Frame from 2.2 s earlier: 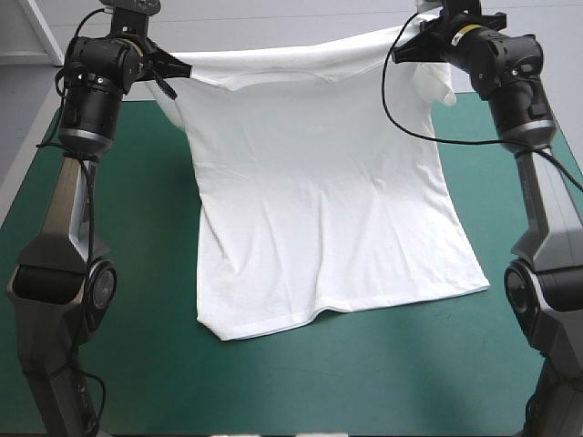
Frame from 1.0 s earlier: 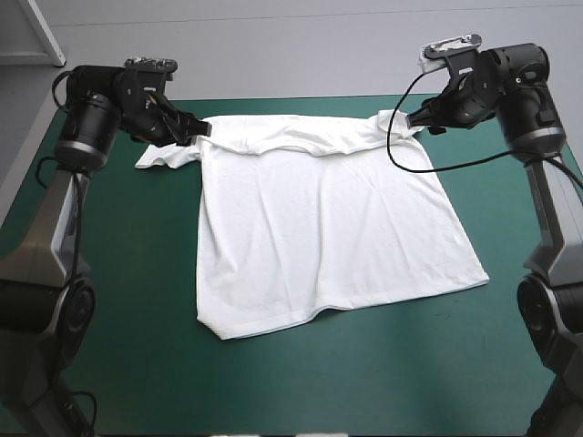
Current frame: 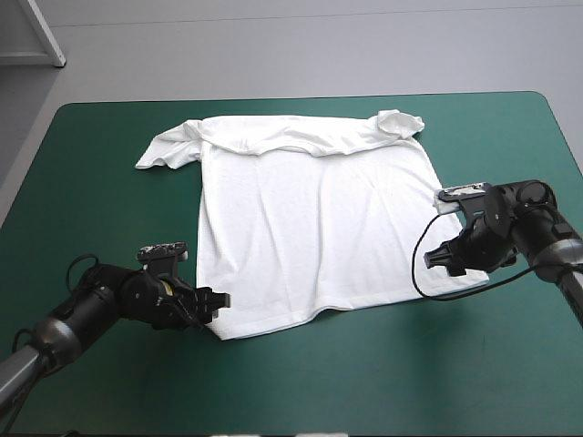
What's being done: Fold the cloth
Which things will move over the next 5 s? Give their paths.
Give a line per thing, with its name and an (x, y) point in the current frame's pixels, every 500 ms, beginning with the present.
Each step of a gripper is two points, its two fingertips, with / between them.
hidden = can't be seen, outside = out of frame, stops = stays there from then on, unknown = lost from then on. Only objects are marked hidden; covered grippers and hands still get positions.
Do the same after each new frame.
white T-shirt: (313, 212) (314, 212) (315, 211) (315, 211) (309, 192) (291, 142) (284, 139) (308, 173) (316, 134) (295, 60) (298, 81)
left gripper: (196, 328)/(216, 312) (222, 326)/(237, 314) (227, 323)/(230, 320) (220, 317)/(224, 313) (190, 259)/(195, 257) (118, 121)/(124, 119) (25, 29)/(29, 26) (60, 16)/(62, 13) (151, 14)/(157, 11) outside (134, 54)/(139, 52)
right gripper: (443, 247)/(457, 275) (446, 239)/(459, 268) (456, 240)/(464, 268) (454, 253)/(460, 274) (461, 230)/(465, 235) (503, 112)/(507, 117) (548, 23)/(553, 28) outside outside outside (455, 49)/(460, 50)

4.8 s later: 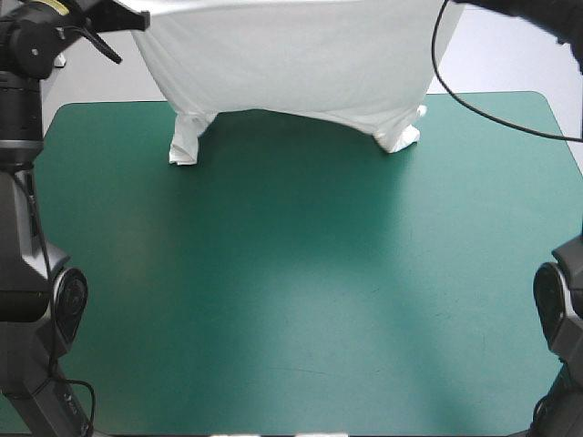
white T-shirt: (295, 56) (300, 109) (302, 170) (295, 243) (293, 266) (293, 271) stops
left gripper: (118, 14)/(124, 12) (151, 99)/(156, 96) (165, 208)/(169, 205) (130, 363)/(135, 360) (130, 396)/(141, 378) (140, 329)/(154, 298) (163, 245)/(172, 222) (171, 232)/(180, 211) (173, 228)/(178, 219) stops
right gripper: (461, 0)/(465, 0) (449, 102)/(453, 105) (445, 218)/(449, 223) (463, 348)/(468, 353) (460, 353)/(468, 374) (455, 317)/(467, 355) (452, 292)/(465, 329) (446, 253)/(457, 287) (423, 207)/(432, 235) (402, 185)/(408, 209) (396, 192)/(400, 204)

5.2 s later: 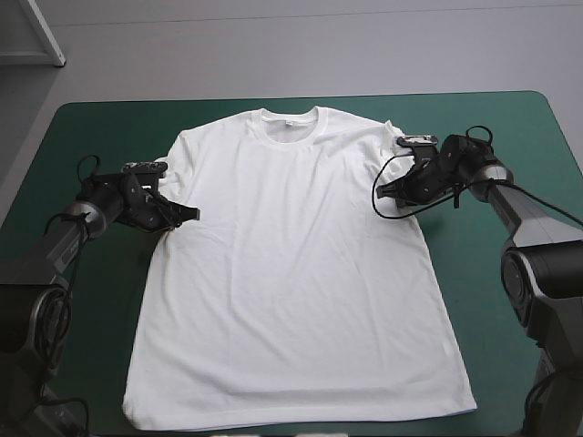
white T-shirt: (293, 271) (286, 199) (279, 127) (284, 107) (280, 90) (289, 152) (287, 212) (289, 256) (291, 263) stops
left gripper: (173, 226)/(177, 222) (120, 153)/(125, 149) (69, 80)/(74, 77) (111, 50)/(116, 48) (123, 72)/(128, 69) (148, 172)/(153, 169) (139, 267)/(144, 264) (135, 330)/(144, 327) (141, 310)/(161, 303) (113, 257)/(126, 226) (120, 255)/(129, 223)
right gripper: (397, 198)/(400, 203) (430, 125)/(433, 130) (462, 52)/(465, 57) (430, 22)/(434, 26) (425, 51)/(429, 56) (423, 160)/(427, 165) (437, 249)/(441, 254) (439, 297)/(445, 304) (426, 257)/(440, 280) (437, 224)/(450, 255) (437, 225)/(450, 256)

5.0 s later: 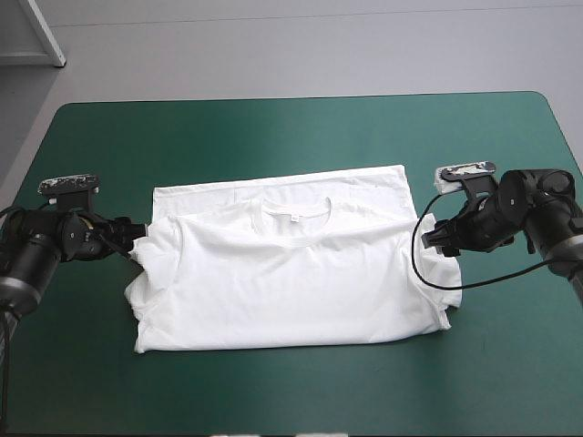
left gripper: (118, 255)/(128, 222) (141, 258)/(146, 231) (150, 251)/(155, 232) (159, 244)/(163, 233) (168, 238)/(172, 232) (175, 231)/(182, 216) (182, 224)/(191, 199) (186, 221)/(196, 189) (186, 221)/(195, 189) (184, 225)/(195, 192) (183, 230)/(194, 197)
right gripper: (437, 225)/(450, 256) (437, 225)/(450, 256) (436, 225)/(448, 256) (434, 225)/(447, 256) (433, 225)/(445, 256) (432, 230)/(441, 259) (431, 235)/(438, 261) (435, 248)/(440, 263) (459, 245)/(463, 250) (396, 249)/(400, 254) (361, 245)/(372, 266)

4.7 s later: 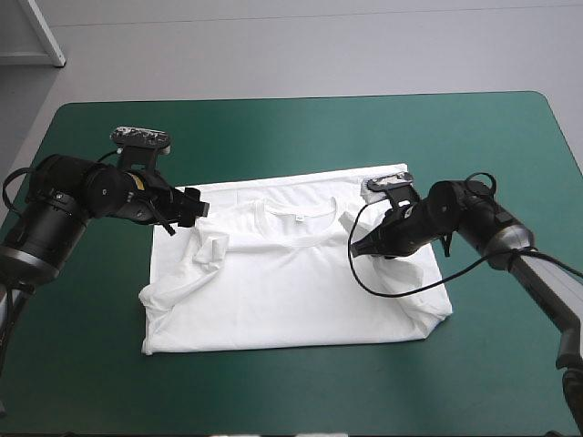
white T-shirt: (291, 263) (291, 263) (291, 263) (292, 263) (292, 263) (292, 263) (287, 257) (280, 232) (277, 217) (276, 212) (274, 208)
left gripper: (184, 226)/(195, 193) (182, 232)/(194, 199) (163, 269)/(176, 235) (144, 359)/(158, 326) (161, 347)/(169, 329) (171, 339)/(176, 334) (160, 324)/(164, 320) (149, 263)/(153, 260) (145, 220)/(153, 217) (144, 198)/(157, 195) (147, 178)/(164, 175)
right gripper: (375, 250)/(380, 255) (356, 242)/(369, 271) (402, 269)/(419, 301) (417, 300)/(435, 334) (416, 302)/(433, 336) (417, 312)/(429, 334) (416, 312)/(421, 317) (395, 233)/(399, 237) (379, 172)/(384, 182) (370, 149)/(379, 168) (365, 127)/(377, 154)

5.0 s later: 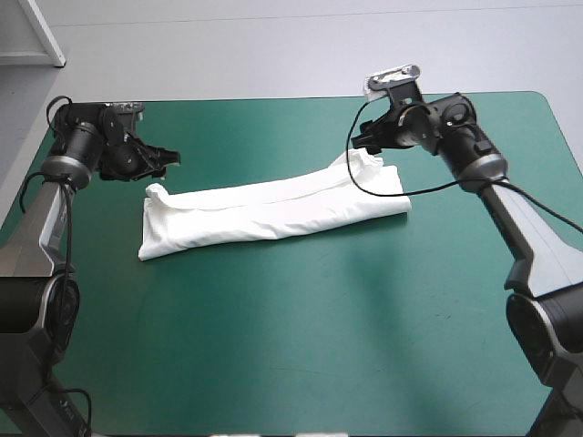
white T-shirt: (274, 208) (274, 208) (274, 208) (274, 208) (273, 208) (270, 206) (260, 194) (250, 192) (234, 199) (216, 212) (212, 216)
left gripper: (143, 178)/(161, 175) (211, 190)/(221, 188) (258, 208)/(262, 206) (267, 220)/(271, 218) (267, 220)/(271, 218) (267, 220)/(271, 218) (270, 220)/(275, 218) (254, 218)/(259, 216) (185, 242)/(189, 240) (132, 333)/(137, 331) (114, 351)/(119, 347)
right gripper: (363, 127)/(374, 154) (411, 135)/(419, 164) (428, 144)/(433, 173) (406, 156)/(409, 182) (385, 171)/(390, 194) (376, 176)/(379, 186) (344, 134)/(347, 141) (304, 127)/(307, 133) (250, 146)/(253, 152) (170, 187)/(173, 193) (174, 190)/(178, 198)

